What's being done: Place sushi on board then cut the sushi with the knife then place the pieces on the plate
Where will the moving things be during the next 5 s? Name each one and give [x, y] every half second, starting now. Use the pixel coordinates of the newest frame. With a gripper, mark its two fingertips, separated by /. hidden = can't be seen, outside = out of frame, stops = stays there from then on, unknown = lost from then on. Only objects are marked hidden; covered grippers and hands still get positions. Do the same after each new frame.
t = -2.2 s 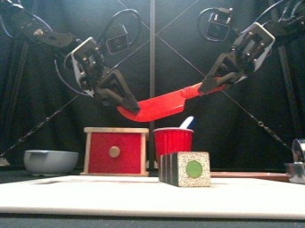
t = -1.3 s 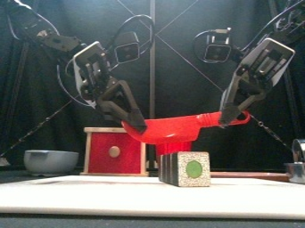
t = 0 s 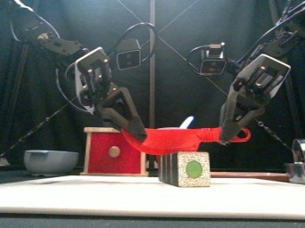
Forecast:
red plastic knife: [182, 140] [181, 144] [182, 154] [183, 158] [186, 143] [188, 127] [187, 131] [187, 135] [186, 138] [186, 138] [188, 139]
left gripper: [144, 139]/[141, 139] [143, 144]/[141, 143] [144, 154]/[141, 153] [145, 159]/[142, 158] [147, 144]/[144, 143] [150, 129]/[146, 128] [148, 132]/[145, 131] [147, 136]/[144, 135] [145, 139]/[142, 138] [145, 139]/[142, 138] [147, 137]/[144, 137]
right gripper: [223, 141]/[224, 144] [222, 144]/[223, 146] [223, 153]/[224, 155] [226, 157]/[227, 159] [228, 141]/[229, 143] [230, 125]/[230, 128] [231, 129]/[231, 132] [231, 133]/[231, 136] [231, 137]/[231, 140] [230, 137]/[230, 140] [233, 144]/[232, 147]

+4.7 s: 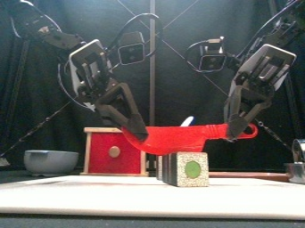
red plastic knife: [185, 138] [189, 140] [187, 139] [183, 136] [181, 133] [184, 135] [185, 136] [185, 136] [186, 137] [187, 148] [191, 152]
left gripper: [145, 139]/[142, 138] [148, 137]/[144, 137] [145, 140]/[142, 139] [143, 143]/[140, 142] [140, 140]/[137, 139] [142, 139]/[139, 138] [143, 139]/[140, 138] [144, 139]/[141, 138] [144, 141]/[141, 140] [144, 153]/[142, 151] [145, 157]/[142, 155]
right gripper: [230, 137]/[230, 140] [234, 147]/[233, 150] [231, 143]/[230, 146] [227, 133]/[227, 136] [225, 130]/[226, 133] [228, 133]/[228, 137] [229, 135]/[230, 138] [230, 135]/[230, 139] [231, 137]/[231, 140] [233, 149]/[233, 152] [239, 153]/[239, 156]

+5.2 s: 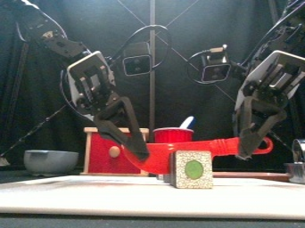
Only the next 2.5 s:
red plastic knife: [193, 154] [191, 118] [195, 127] [197, 132] [198, 145] [200, 156]
left gripper: [146, 159]/[142, 157] [146, 121]/[143, 121] [148, 132]/[145, 131] [148, 136]/[144, 135] [147, 148]/[143, 147] [146, 159]/[142, 157]
right gripper: [242, 155]/[242, 158] [238, 117]/[237, 120] [248, 124]/[247, 129] [251, 131]/[250, 135] [254, 147]/[252, 150] [256, 159]/[254, 161]

